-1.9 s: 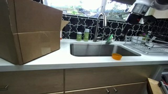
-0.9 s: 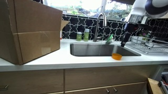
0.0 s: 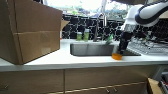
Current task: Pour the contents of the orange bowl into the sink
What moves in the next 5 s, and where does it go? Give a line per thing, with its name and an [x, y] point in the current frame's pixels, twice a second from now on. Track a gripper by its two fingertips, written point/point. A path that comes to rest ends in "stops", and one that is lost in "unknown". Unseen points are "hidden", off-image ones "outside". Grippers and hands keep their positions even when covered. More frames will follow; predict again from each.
orange bowl: [117, 57] [117, 57] [117, 57] [116, 57] [116, 55] [120, 49] [124, 46] [125, 42] [123, 37] [121, 34] [120, 34]
gripper: [119, 51]/[121, 54] [116, 53]/[117, 55] [115, 54]/[116, 56] [115, 55]/[115, 56] [115, 54]/[115, 54] [121, 47]/[121, 47] [125, 43]/[125, 43] [124, 41]/[124, 41] [124, 36]/[124, 36] [122, 33]/[122, 33] [121, 31]/[121, 31]

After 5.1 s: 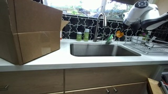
orange bowl: [120, 34] [119, 34] [118, 27] [117, 25] [117, 27] [119, 32] [120, 37] [123, 42] [126, 46] [126, 51] [126, 55]
gripper: [121, 32]/[121, 32] [121, 32]/[121, 32] [119, 25]/[119, 25] [119, 21]/[118, 22] [119, 23]/[119, 23] [120, 29]/[120, 29] [120, 38]/[120, 38] [124, 44]/[124, 45] [127, 45]/[127, 46] [125, 50]/[125, 50] [126, 55]/[126, 55]

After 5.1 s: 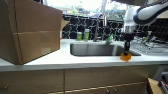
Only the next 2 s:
gripper: [126, 55]/[126, 55] [125, 53]/[126, 55] [124, 53]/[126, 56] [128, 43]/[129, 46] [138, 28]/[135, 28]

